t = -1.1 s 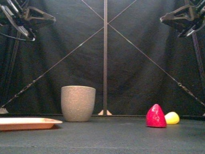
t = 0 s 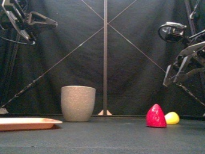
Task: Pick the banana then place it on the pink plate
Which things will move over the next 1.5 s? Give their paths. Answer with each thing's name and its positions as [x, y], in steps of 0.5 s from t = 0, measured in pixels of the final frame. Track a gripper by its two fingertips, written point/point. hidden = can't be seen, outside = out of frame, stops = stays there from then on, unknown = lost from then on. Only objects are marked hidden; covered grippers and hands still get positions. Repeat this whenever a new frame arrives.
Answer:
robot's left gripper: [57, 25]/[57, 25] [57, 26]/[57, 26] [56, 28]/[56, 28] [55, 35]/[55, 35]
robot's right gripper: [176, 69]/[166, 72] [181, 83]/[171, 84] [182, 91]/[168, 87] [176, 103]/[163, 98]

